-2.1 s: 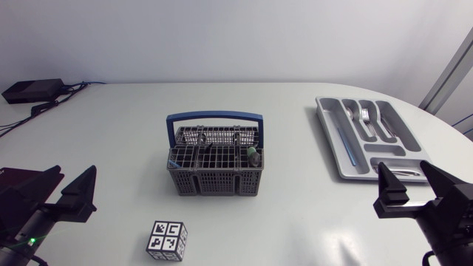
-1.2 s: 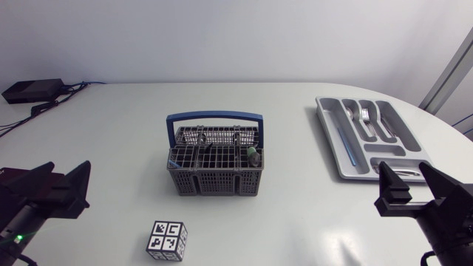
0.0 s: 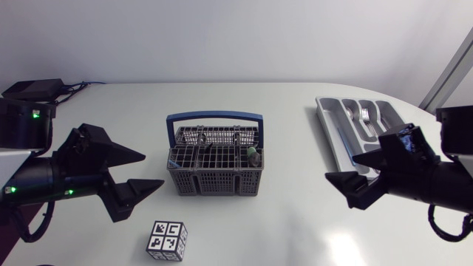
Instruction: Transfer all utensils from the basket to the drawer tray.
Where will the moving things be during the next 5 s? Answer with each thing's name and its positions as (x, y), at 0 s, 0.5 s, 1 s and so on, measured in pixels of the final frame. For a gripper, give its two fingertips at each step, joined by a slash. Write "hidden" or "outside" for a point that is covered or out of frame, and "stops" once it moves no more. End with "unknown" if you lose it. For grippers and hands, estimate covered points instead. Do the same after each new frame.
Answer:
blue chopstick: (186, 174) (186, 174) (186, 174) (186, 174) (186, 174) (182, 168) (177, 162) (188, 157) (201, 152) (218, 157) (235, 165)
robot's left gripper: (142, 160)/(161, 187) (154, 154)/(168, 179) (159, 154)/(169, 174) (167, 156)/(174, 175) (171, 156)/(174, 163) (173, 159)/(173, 160) (165, 139)/(166, 139) (154, 90)/(154, 90) (183, 102)/(183, 102) (218, 120)/(218, 120) (223, 118)/(223, 118)
robot's right gripper: (320, 175)/(348, 157) (285, 195)/(306, 167) (264, 190)/(283, 164) (242, 198)/(259, 167) (239, 198)/(256, 167) (238, 197)/(255, 165) (236, 198)/(253, 166) (240, 196)/(256, 163) (230, 176)/(248, 143) (224, 183)/(239, 153) (224, 181)/(230, 168)

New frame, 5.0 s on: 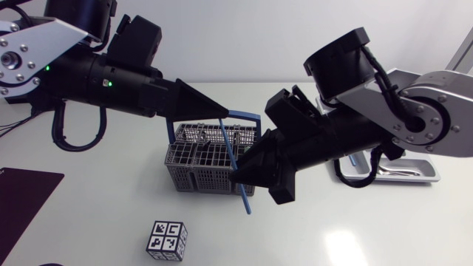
blue chopstick: (235, 165) (274, 152) (312, 139) (346, 130) (349, 138) (341, 147) (346, 146) stops
robot's left gripper: (223, 118)/(223, 118) (220, 99)/(226, 100) (165, 33)/(176, 26) (171, 95)/(188, 103) (176, 116)/(194, 129) (178, 126)/(197, 141) (187, 141)/(204, 157) (195, 142)/(210, 157) (197, 138)/(210, 151) (196, 140)/(205, 149) (200, 145)/(201, 146)
robot's right gripper: (224, 181)/(230, 168) (229, 182)/(229, 181) (278, 152)/(278, 152) (336, 136)/(337, 136) (346, 139)/(347, 139) (334, 147)/(353, 147) (315, 138)/(339, 134) (301, 139)/(325, 133) (296, 139)/(320, 132) stops

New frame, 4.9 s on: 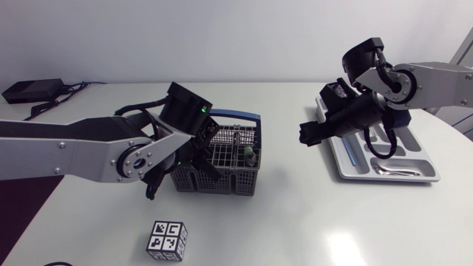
large metal spoon: hidden hidden (206, 144) (214, 136) (226, 125) (233, 129) (239, 134) (245, 138) (258, 139) (327, 142) (386, 159)
robot's left gripper: (199, 145)/(200, 147) (200, 138)/(200, 138) (193, 128)/(194, 128) (182, 103)/(182, 103) (204, 107)/(204, 107) (222, 121)/(222, 121) (223, 123)/(223, 123) (222, 122)/(223, 122) (205, 86)/(219, 83) (188, 71)/(206, 68) (198, 114)/(217, 125)
robot's right gripper: (295, 140)/(319, 133) (297, 139)/(322, 132) (298, 140)/(323, 132) (290, 131)/(317, 117) (263, 141)/(289, 118) (237, 150)/(258, 126) (229, 140)/(241, 125) (231, 135)/(233, 134) (237, 141)/(237, 141) (316, 137)/(316, 137) (367, 158)/(367, 158)

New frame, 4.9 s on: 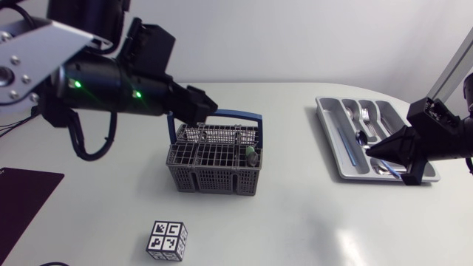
large metal spoon: (379, 155) (406, 170) (407, 169) (401, 171) stops
robot's left gripper: (195, 103)/(214, 111) (200, 125)/(218, 138) (205, 132)/(223, 146) (203, 134)/(221, 150) (205, 149)/(221, 166) (207, 161)/(222, 180) (210, 161)/(224, 180) (211, 161)/(226, 180) stops
robot's right gripper: (360, 151)/(360, 150) (395, 166)/(395, 166) (398, 160)/(398, 160) (391, 168)/(392, 156) (338, 161)/(341, 148) (270, 161)/(278, 153) (246, 149)/(255, 145) (247, 164)/(256, 160) (247, 160)/(256, 156) (249, 157)/(253, 155) (247, 157)/(249, 156)

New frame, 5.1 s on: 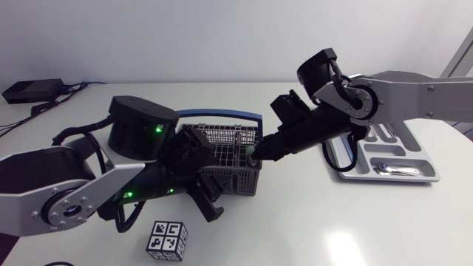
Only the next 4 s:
small metal spoon: (249, 168) (249, 168) (250, 164) (266, 139) (323, 119) (383, 139) (393, 158) (393, 170) (393, 170)
robot's right gripper: (247, 158)/(249, 157) (247, 158)/(247, 158) (248, 156)/(248, 156) (257, 130)/(257, 130) (329, 97)/(329, 97) (389, 138)/(389, 138) (395, 154)/(396, 154) (365, 141)/(383, 138) (295, 143)/(311, 136)

